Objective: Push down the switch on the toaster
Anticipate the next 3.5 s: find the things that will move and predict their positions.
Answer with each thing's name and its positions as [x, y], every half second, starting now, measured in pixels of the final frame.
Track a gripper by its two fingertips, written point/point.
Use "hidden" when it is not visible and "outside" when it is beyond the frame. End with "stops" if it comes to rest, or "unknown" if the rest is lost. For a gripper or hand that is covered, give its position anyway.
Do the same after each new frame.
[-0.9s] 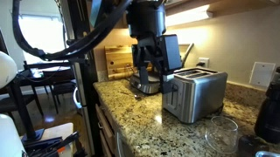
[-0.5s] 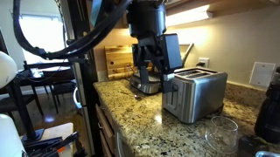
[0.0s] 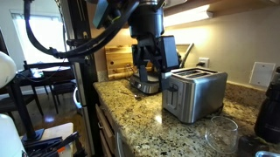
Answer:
black toaster lever: [171, 89] [171, 89] [171, 89] [171, 89] [171, 91] [171, 97] [171, 102] [171, 101]
gripper: [164, 89]/[145, 82] [165, 79]/[150, 74] [168, 83]/[161, 79] [170, 85]/[169, 85] [170, 89]/[169, 89] [170, 96]/[170, 96] [171, 101]/[170, 101] [169, 93]/[169, 93]

